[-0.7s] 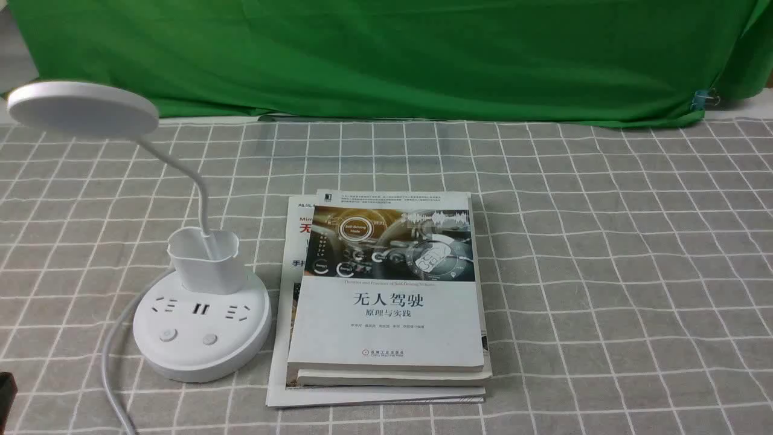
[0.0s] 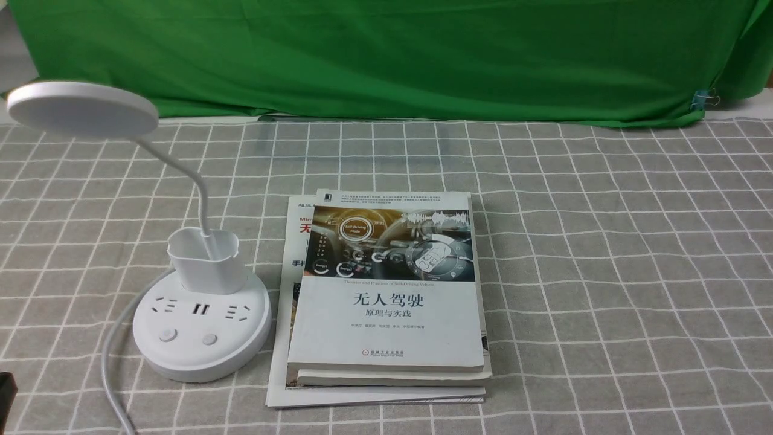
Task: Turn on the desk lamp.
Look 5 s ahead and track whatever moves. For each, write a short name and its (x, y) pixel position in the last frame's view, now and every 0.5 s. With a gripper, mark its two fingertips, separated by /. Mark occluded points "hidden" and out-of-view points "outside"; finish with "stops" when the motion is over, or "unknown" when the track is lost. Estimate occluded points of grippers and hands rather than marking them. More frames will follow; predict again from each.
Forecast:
robot's left gripper: outside outside outside outside (100, 279)/(102, 279) (196, 370)/(198, 370) (187, 312)/(189, 313) (203, 326)/(205, 326) (207, 330)/(209, 330) (207, 330)/(209, 331) (176, 334)/(179, 334)

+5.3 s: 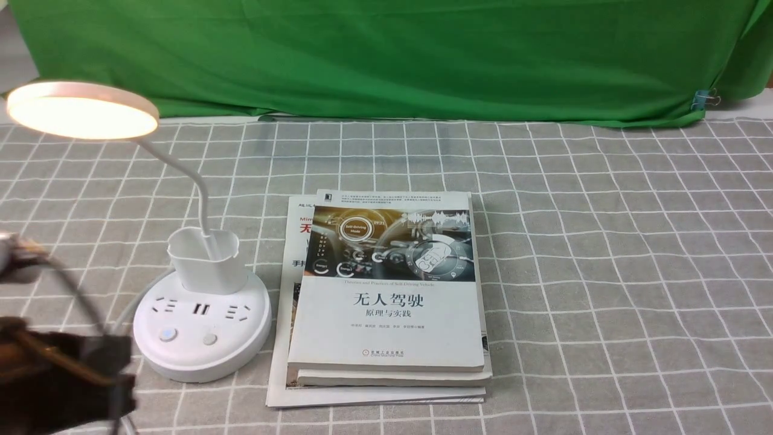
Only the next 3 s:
robot's left gripper: (125, 353)/(127, 353) outside outside outside stops

